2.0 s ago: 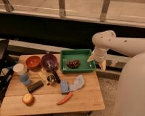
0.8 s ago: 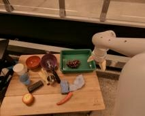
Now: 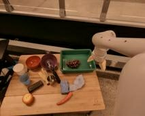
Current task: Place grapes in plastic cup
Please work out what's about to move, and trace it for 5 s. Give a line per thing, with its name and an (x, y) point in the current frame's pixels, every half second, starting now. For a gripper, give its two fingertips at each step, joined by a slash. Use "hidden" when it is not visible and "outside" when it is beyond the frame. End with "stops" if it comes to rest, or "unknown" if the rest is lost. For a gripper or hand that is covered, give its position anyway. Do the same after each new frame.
robot's right gripper: (91, 62)/(105, 70) (86, 59)/(101, 67) (72, 54)/(87, 60) (71, 53)/(86, 60) (72, 56)/(85, 63) (70, 55)/(83, 61) (71, 55)/(83, 62) (71, 57)/(82, 64) (70, 60)/(80, 67) (72, 63)/(76, 66) (74, 65)/(74, 65)

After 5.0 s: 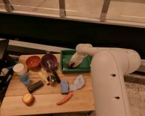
bunch of dark red grapes: (71, 65) (72, 63) (69, 61) (59, 60) (54, 61) (49, 62) (39, 64) (30, 66) (28, 67) (24, 69) (19, 69)
robot's right gripper: (74, 65)/(74, 65) (74, 63)/(74, 63) (72, 59)/(73, 59) (61, 57)/(62, 57) (55, 57)/(56, 58) (54, 58)/(54, 58) (40, 59)/(41, 59) (29, 64)/(30, 63) (30, 64)/(31, 64) (26, 64)/(27, 64) (21, 64)/(22, 63)

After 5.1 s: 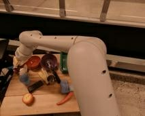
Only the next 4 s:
bunch of dark red grapes: (18, 69) (21, 74) (24, 77) (26, 77) (26, 77) (29, 75) (34, 71) (36, 73) (36, 75)
blue plastic cup: (25, 79) (25, 79) (26, 80) (27, 79) (27, 78) (28, 77) (29, 76) stops
robot's right gripper: (20, 64)/(21, 64) (20, 70)/(21, 69) (25, 73)/(26, 73) (26, 74)/(27, 74) (21, 74)/(30, 73) (16, 74)/(31, 72) (18, 72)/(35, 69) (21, 70)/(38, 67) (21, 70)/(38, 67)

